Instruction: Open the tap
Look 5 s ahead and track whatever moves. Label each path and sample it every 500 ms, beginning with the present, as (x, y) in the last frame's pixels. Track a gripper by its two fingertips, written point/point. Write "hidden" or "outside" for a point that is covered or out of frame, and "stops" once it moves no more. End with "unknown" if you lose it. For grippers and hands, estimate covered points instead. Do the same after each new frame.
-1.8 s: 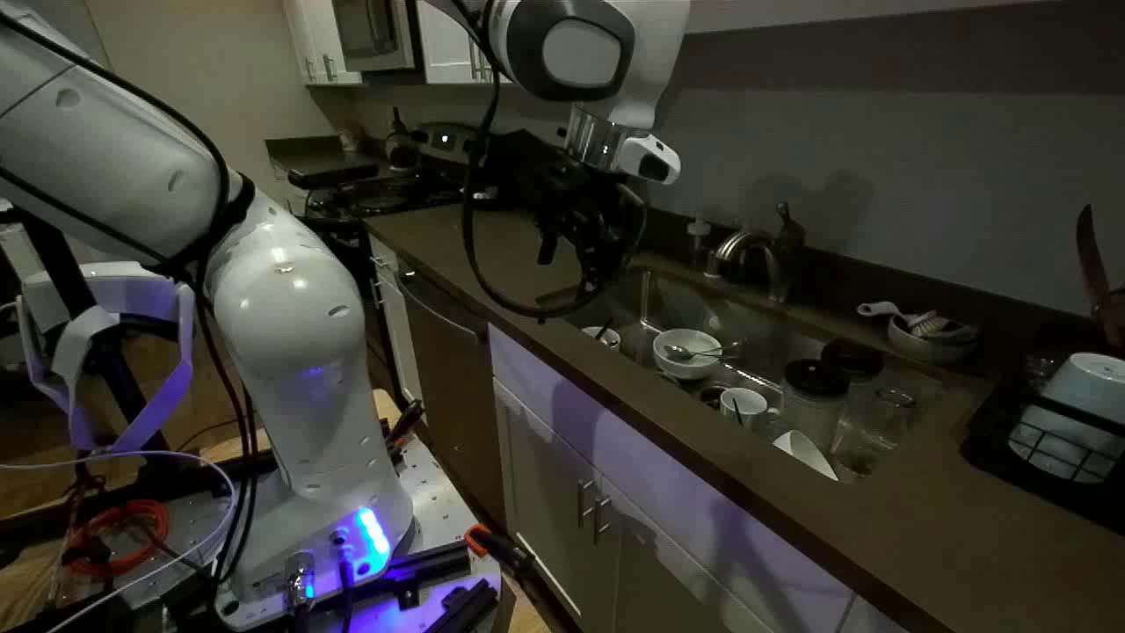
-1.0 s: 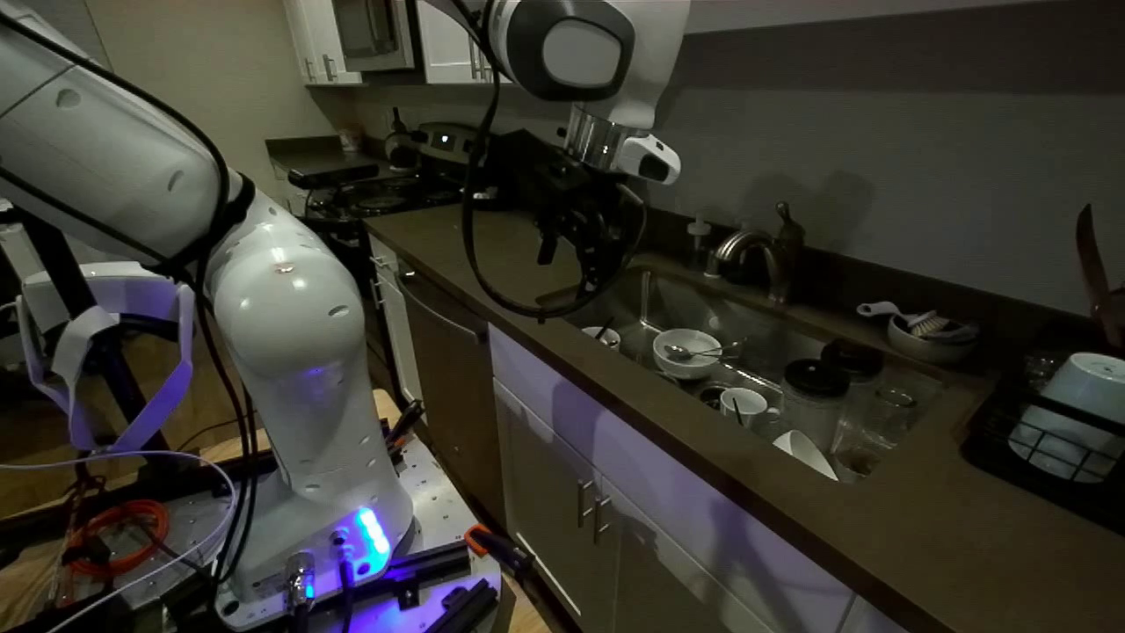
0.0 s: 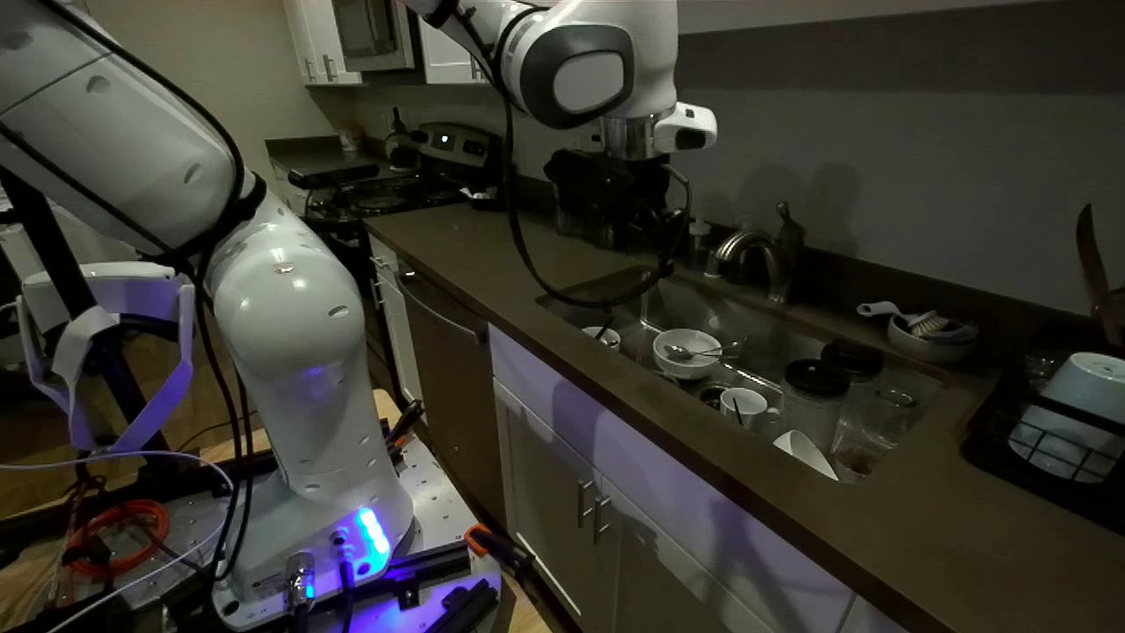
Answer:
gripper: (662, 276)/(622, 251) (710, 229)/(667, 214) (750, 198)/(707, 190) (748, 205)/(724, 198) (741, 213)/(737, 212) (752, 213)/(751, 213) (784, 193)/(782, 192) (790, 200)/(785, 199) (798, 203)/(791, 201) (804, 211)/(786, 207) (783, 223)/(783, 223)

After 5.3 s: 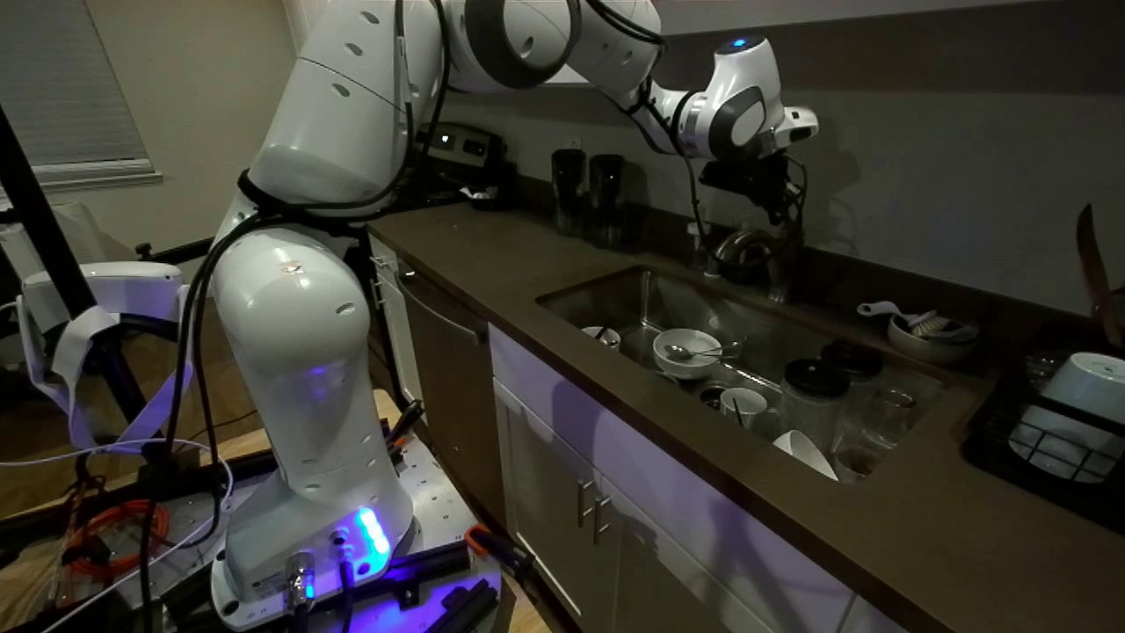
gripper: (778, 223)/(776, 222) (778, 214)/(777, 214) (776, 214)/(775, 213) (777, 215)/(776, 214) (784, 210)/(783, 210) (787, 210)/(785, 209) (791, 207)/(790, 206) (794, 205)/(793, 205) (795, 205)/(793, 205) (795, 206)/(794, 205) (817, 206)/(815, 205)

